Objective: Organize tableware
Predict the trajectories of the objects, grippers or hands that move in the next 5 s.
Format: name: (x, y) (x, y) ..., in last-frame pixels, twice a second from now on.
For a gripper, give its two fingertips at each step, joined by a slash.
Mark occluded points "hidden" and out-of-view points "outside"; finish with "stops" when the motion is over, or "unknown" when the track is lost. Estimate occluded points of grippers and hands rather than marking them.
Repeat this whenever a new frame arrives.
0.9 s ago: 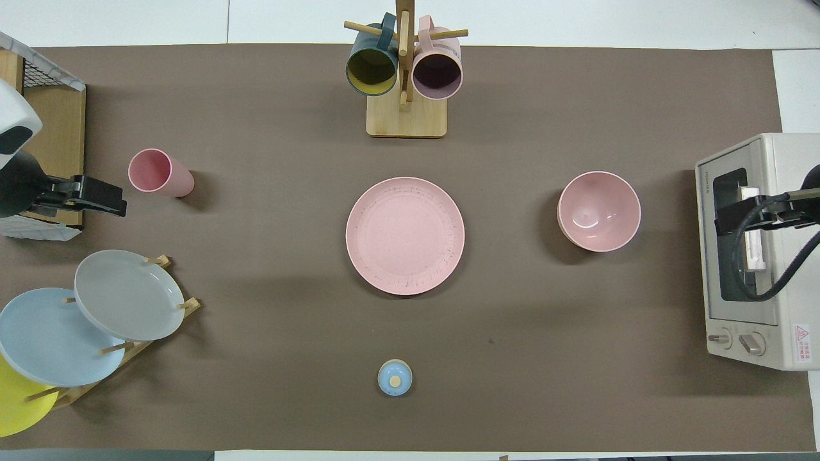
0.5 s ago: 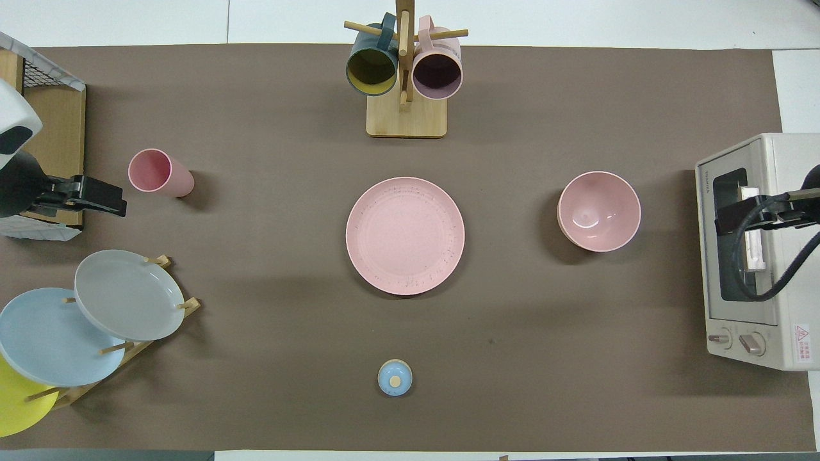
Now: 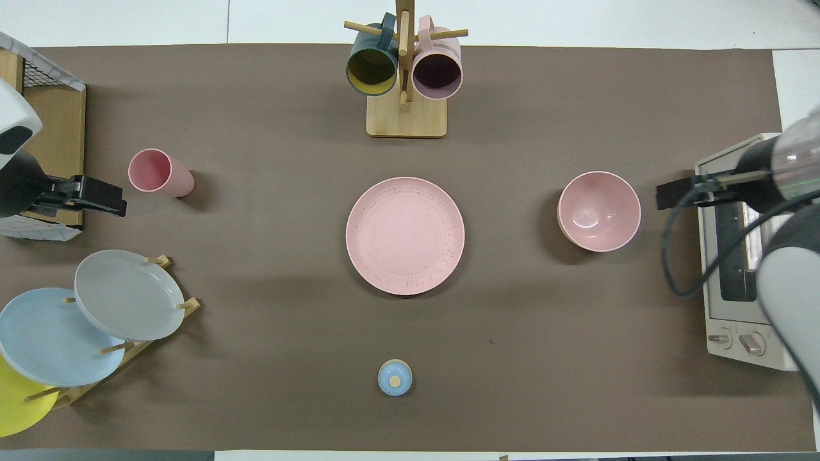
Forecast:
pink bowl: (598, 211) (598, 211) (598, 211) (598, 214) hidden (459, 222) (430, 227) (403, 240) stops
robot's left gripper: (117, 207)/(51, 207) (117, 207)/(51, 207) (117, 207)/(51, 207) (117, 207)/(51, 207) (117, 207)/(51, 207) (120, 213)/(54, 213) (169, 195)/(111, 197) (194, 170)/(146, 174) (192, 165)/(144, 169) (195, 171)/(171, 172) (180, 168)/(178, 168)
robot's right gripper: (718, 192)/(650, 200) (591, 193)/(539, 198) (576, 219)/(539, 222) (571, 227)/(543, 229) (566, 223)/(564, 223) (484, 210)/(481, 210) (382, 225)/(380, 225) (366, 246)/(362, 247) (402, 224)/(363, 228) (583, 169)/(515, 170) (755, 193)/(681, 190)

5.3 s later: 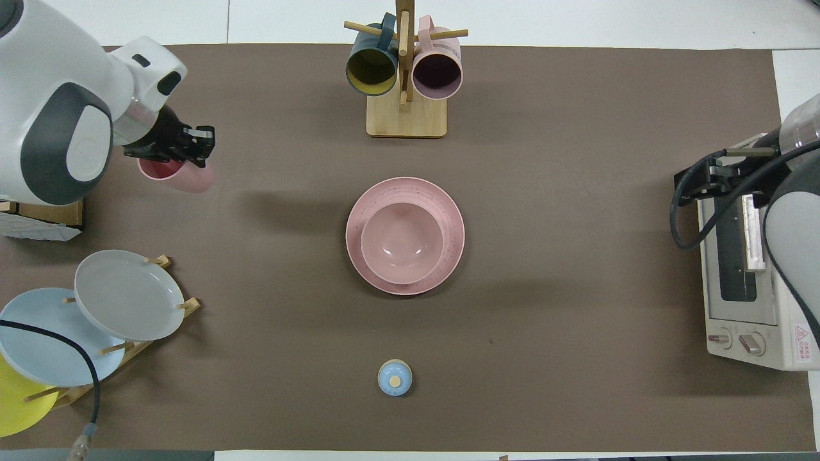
pink cup: (176, 166) (363, 223) hidden hidden hidden (406, 245) stops
robot's left gripper: (206, 160)/(204, 161) (382, 209)/(380, 210) (419, 237)/(417, 239) (426, 243)/(424, 244) (425, 239)/(423, 240) (424, 215)/(393, 229) (292, 174)/(234, 194) (163, 198)/(96, 210) (149, 211)/(83, 224) (112, 218)/(38, 233) (114, 218)/(43, 231)
robot's right gripper: (756, 201)/(684, 200) (763, 215)/(690, 214) (761, 216)/(689, 216) (764, 216)/(691, 215) (775, 215)/(701, 213) (808, 215)/(735, 207) (803, 213)/(730, 206) (803, 213)/(729, 206) (798, 214)/(725, 212) stops

